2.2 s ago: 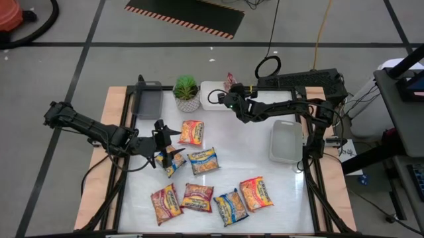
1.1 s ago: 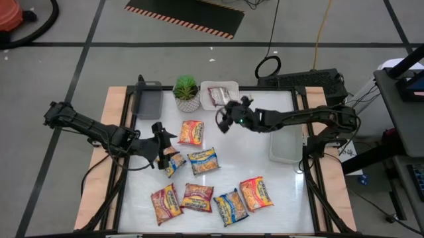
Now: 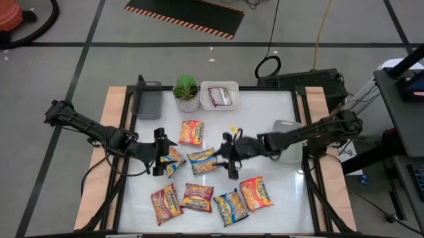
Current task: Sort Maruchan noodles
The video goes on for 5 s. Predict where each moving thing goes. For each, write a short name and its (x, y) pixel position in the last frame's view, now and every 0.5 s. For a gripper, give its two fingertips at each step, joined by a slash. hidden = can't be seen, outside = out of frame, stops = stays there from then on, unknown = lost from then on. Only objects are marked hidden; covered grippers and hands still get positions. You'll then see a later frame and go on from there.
robot's left gripper: (178, 145)/(178, 161) (178, 146)/(178, 161) (176, 153)/(175, 169) (170, 160)/(168, 175) (163, 162)/(161, 178) (163, 161)/(161, 177) (162, 160)/(164, 175) (165, 160)/(168, 174) stops
robot's right gripper: (212, 166)/(211, 158) (213, 184)/(213, 176) (204, 196)/(205, 189) (210, 194)/(211, 186) (211, 187)/(212, 180) (211, 186)/(212, 180) (214, 189)/(215, 183) (215, 196)/(216, 189) (212, 195)/(215, 186) (209, 193)/(211, 186) (207, 197)/(208, 193)

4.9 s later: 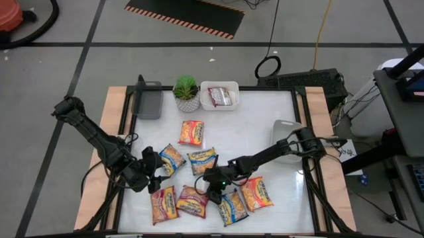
maroon ramen packet: (193, 202) (195, 202) (191, 191) (195, 178) (197, 178) (202, 178) (205, 178) (206, 178) (207, 180) (208, 184) (208, 185)
robot's left gripper: (167, 163)/(170, 177) (167, 163)/(169, 177) (167, 163)/(169, 177) (168, 162)/(171, 177) (177, 168)/(177, 185) (182, 163)/(181, 179) (185, 169)/(180, 183) (188, 169)/(183, 183) (198, 174)/(192, 189) (207, 181)/(201, 197) (206, 183)/(204, 190)
robot's right gripper: (207, 197)/(209, 192) (207, 193)/(207, 193) (203, 185)/(203, 185) (203, 177)/(203, 177) (203, 177)/(203, 177) (210, 179)/(210, 179) (215, 181)/(215, 181) (214, 177)/(214, 177) (213, 176)/(213, 176) (215, 181)/(215, 181) (216, 177)/(216, 176)

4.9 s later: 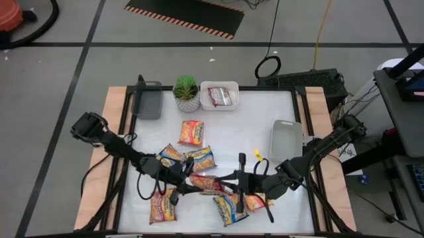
maroon ramen packet: (209, 185) (204, 186) (195, 183) (185, 179) (185, 177) (186, 175) (186, 173) (194, 140) (202, 108) (211, 82) (220, 70)
robot's left gripper: (206, 184)/(204, 190) (203, 184)/(201, 191) (189, 181)/(186, 189) (183, 179)/(181, 187) (181, 180)/(178, 188) (185, 175)/(183, 184) (187, 170)/(186, 178) (186, 145)/(189, 163) (175, 131)/(180, 146) (175, 124)/(182, 139) (176, 122)/(183, 137)
robot's right gripper: (215, 180)/(215, 180) (223, 176)/(227, 165) (222, 183)/(227, 168) (207, 196)/(210, 179) (197, 193)/(199, 178) (194, 184)/(196, 169) (194, 179)/(195, 173) (200, 164)/(201, 160) (208, 112)/(210, 110) (210, 87)/(212, 85) (222, 74)/(225, 72)

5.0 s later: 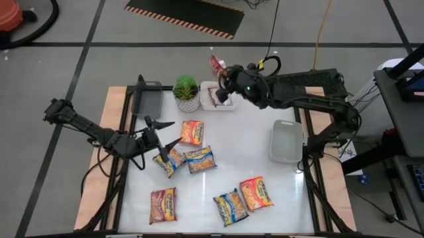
maroon ramen packet: (220, 70) (231, 72) (233, 91) (232, 87) (232, 84) (232, 81) (235, 83) (238, 85) (239, 87) (237, 89) (236, 91)
robot's right gripper: (222, 74)/(225, 72) (231, 76)/(233, 75) (230, 87)/(232, 86) (236, 86)/(238, 85) (229, 79)/(232, 78) (235, 85)/(237, 85) (237, 87)/(240, 87) (238, 87)/(241, 87) (239, 88)/(243, 88) (231, 88)/(239, 86) (211, 98)/(218, 93)

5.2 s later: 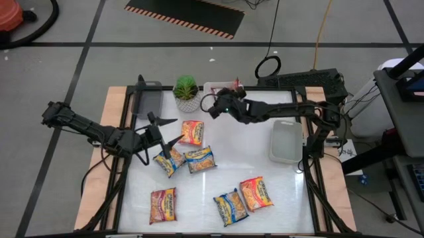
robot's left gripper: (178, 119)/(185, 135) (178, 118)/(185, 133) (178, 119)/(185, 133) (178, 119)/(184, 134) (178, 120)/(184, 134) (177, 120)/(184, 134) (177, 120)/(184, 134) (178, 121)/(184, 135) (178, 121)/(184, 136) (178, 122)/(184, 136) (180, 131)/(184, 146)
robot's right gripper: (215, 98)/(222, 93) (215, 108)/(220, 101) (216, 109)/(221, 103) (217, 108)/(221, 102) (219, 105)/(220, 104) (223, 98)/(223, 98) (229, 94)/(229, 94) (237, 92)/(237, 92) (239, 92)/(242, 90) (240, 90)/(244, 88) (227, 109)/(231, 104)

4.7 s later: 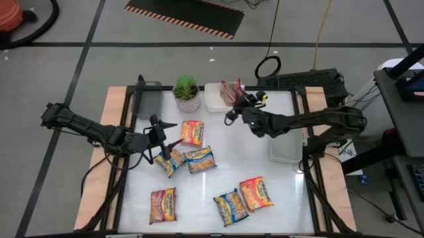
maroon ramen packet: (163, 206) (163, 206) (163, 206) (163, 206) (163, 206) (163, 206) (163, 206) (163, 206) (164, 206) (167, 203) (176, 189)
robot's left gripper: (178, 125)/(183, 139) (180, 138)/(182, 153) (182, 165)/(184, 180) (182, 184)/(183, 200) (173, 183)/(176, 198) (173, 185)/(179, 198) (171, 181)/(180, 192) (171, 183)/(179, 194) (174, 188)/(177, 192) (176, 190)/(177, 191) (182, 177)/(182, 177)
robot's right gripper: (236, 93)/(240, 90) (227, 118)/(231, 114) (227, 142)/(229, 137) (228, 157)/(231, 152) (223, 163)/(225, 158) (222, 178)/(224, 173) (227, 189)/(229, 184) (230, 190)/(231, 185) (229, 190)/(231, 184) (229, 190)/(231, 184) (224, 180)/(225, 174)

